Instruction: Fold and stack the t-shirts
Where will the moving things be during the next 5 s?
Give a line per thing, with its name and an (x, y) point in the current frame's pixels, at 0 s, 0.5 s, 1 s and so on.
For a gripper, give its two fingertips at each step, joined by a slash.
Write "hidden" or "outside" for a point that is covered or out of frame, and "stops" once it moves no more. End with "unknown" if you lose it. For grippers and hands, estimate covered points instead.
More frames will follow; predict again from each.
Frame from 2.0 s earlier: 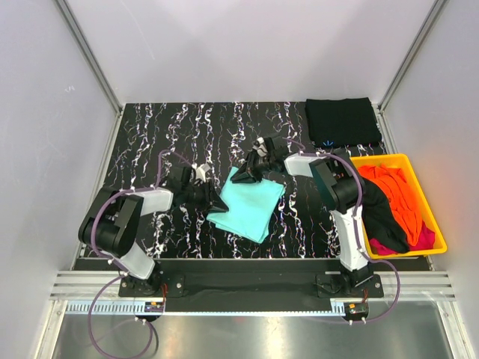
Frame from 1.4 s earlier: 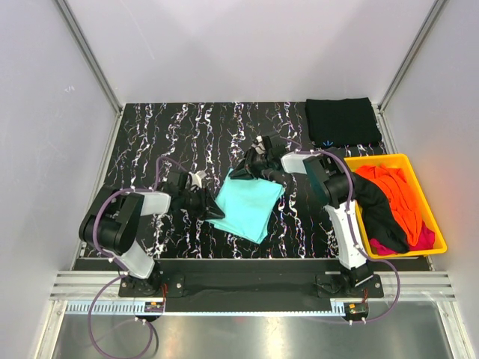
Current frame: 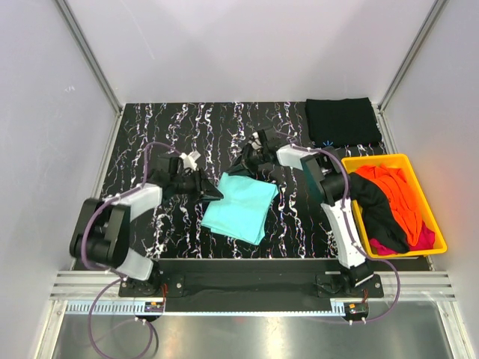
folded turquoise t-shirt: (240, 208) (240, 208) (240, 205) (239, 203) (239, 185) (239, 174) stops
robot's left gripper: (220, 198)/(223, 196) (217, 213)/(221, 211) (202, 214)/(208, 212) (200, 222)/(206, 219) (203, 215)/(212, 212) (227, 209)/(239, 213) (231, 219)/(243, 215) (232, 212)/(238, 203) (241, 210)/(244, 202) (244, 206)/(245, 204) (246, 201)/(246, 201)
robot's right gripper: (228, 172)/(230, 174) (260, 184)/(265, 189) (237, 248)/(240, 248) (248, 253)/(251, 254) (275, 191)/(278, 193) (288, 186)/(301, 193) (283, 200)/(294, 209) (282, 202)/(293, 211) (280, 200)/(292, 210) (276, 195)/(288, 205) (266, 182)/(278, 196)

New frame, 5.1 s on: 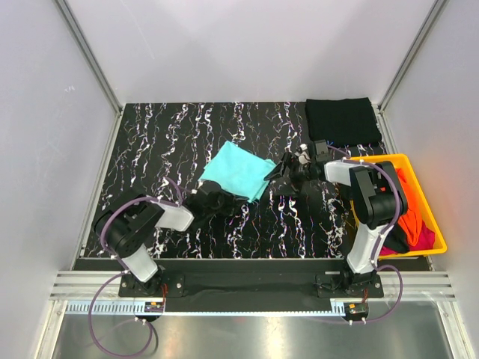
folded turquoise t-shirt: (238, 172) (239, 170) (241, 170) (241, 177) (281, 164) (322, 150) (332, 130) (337, 121) (341, 118) (346, 120) (348, 120)
robot's left gripper: (247, 198)/(247, 198) (247, 191)/(247, 191) (246, 188)/(246, 188) (248, 197)/(248, 195) (237, 206)/(240, 202) (227, 213)/(231, 211) (226, 216)/(231, 214) (227, 221)/(232, 220) (230, 221)/(234, 220) stops
robot's right gripper: (265, 179)/(276, 194) (260, 174)/(268, 190) (259, 173)/(266, 187) (264, 175)/(265, 177) (280, 167)/(280, 167) (332, 129)/(332, 129) (343, 108)/(343, 108) (348, 95)/(348, 95) (359, 94)/(359, 94) stops

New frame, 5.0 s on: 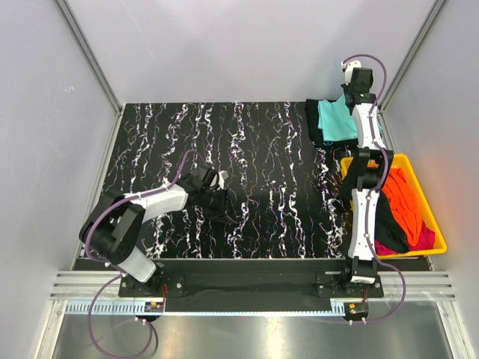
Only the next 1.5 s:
robot's left gripper: (232, 221)/(237, 220) (233, 219)/(238, 218) (232, 214)/(238, 213) (218, 226)/(230, 221)
robot's right gripper: (356, 97)/(356, 97) (361, 95)/(362, 95) (356, 96)/(381, 93) (298, 125)/(322, 128)

